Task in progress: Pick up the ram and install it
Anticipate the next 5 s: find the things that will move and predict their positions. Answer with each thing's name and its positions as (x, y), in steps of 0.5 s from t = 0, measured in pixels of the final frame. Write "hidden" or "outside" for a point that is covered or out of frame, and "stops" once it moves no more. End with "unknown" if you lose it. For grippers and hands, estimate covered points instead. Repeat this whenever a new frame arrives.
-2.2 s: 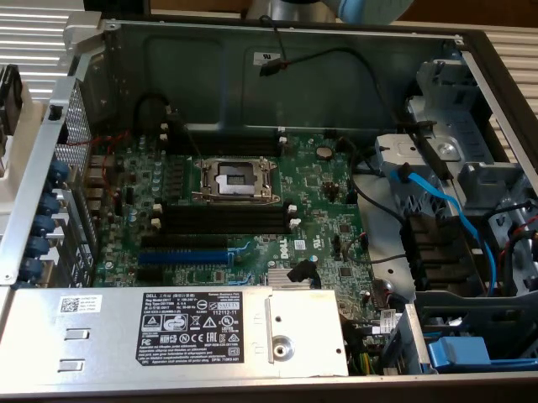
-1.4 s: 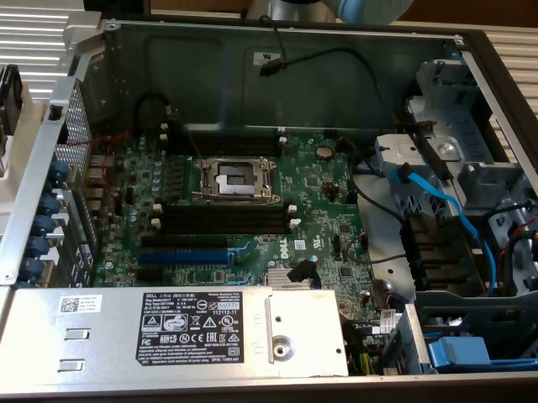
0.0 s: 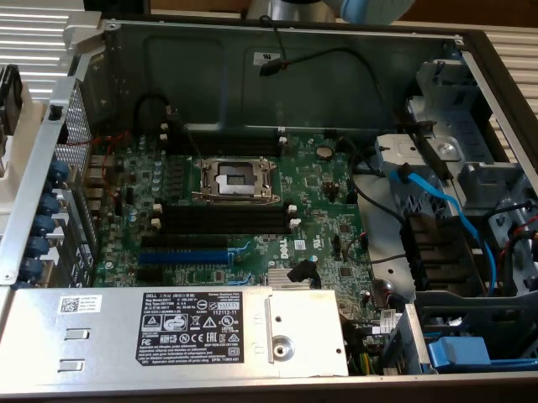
green RAM stick: hidden hidden hidden hidden hidden hidden hidden hidden hidden (10, 16) (26, 18)

